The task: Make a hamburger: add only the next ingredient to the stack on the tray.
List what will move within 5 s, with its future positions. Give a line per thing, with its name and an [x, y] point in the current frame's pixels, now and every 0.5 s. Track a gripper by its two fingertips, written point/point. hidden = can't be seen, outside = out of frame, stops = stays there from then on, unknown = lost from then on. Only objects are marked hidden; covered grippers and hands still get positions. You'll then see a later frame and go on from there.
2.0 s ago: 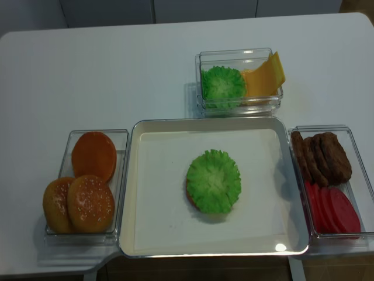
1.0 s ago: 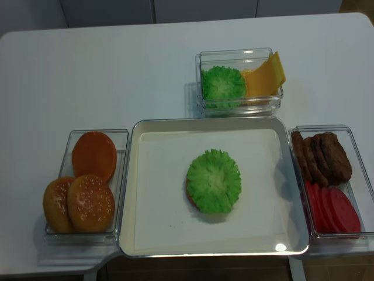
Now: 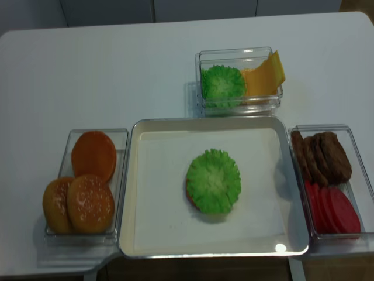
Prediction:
red tomato slice: [313, 206] [313, 206] [313, 206] [313, 206] [313, 206] [313, 206] [313, 206] [314, 206] [314, 197] [309, 143] [267, 155]
black robot gripper: outside outside [349, 194]/[369, 191] [323, 204]/[340, 199] [309, 204]/[323, 201] [308, 202]/[319, 200] [309, 203]/[317, 201] [310, 202]/[316, 201] [313, 186]/[320, 185] [307, 128]/[314, 127] [264, 147]/[270, 144]

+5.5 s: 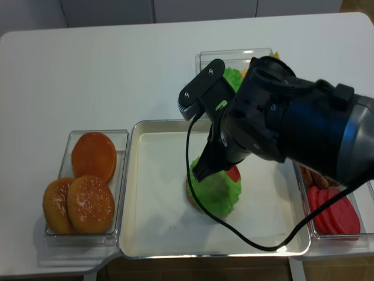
red tomato slice: [227, 166] [225, 166] [225, 166] [222, 171] [217, 179] [215, 184] stops
black robot gripper: [223, 166]/[228, 161] [222, 167]/[227, 162] [221, 167]/[226, 162] [216, 178]/[230, 164] [207, 189]/[231, 168] [206, 195]/[232, 172] [256, 148]/[287, 133] [337, 149]/[360, 142] outside outside outside

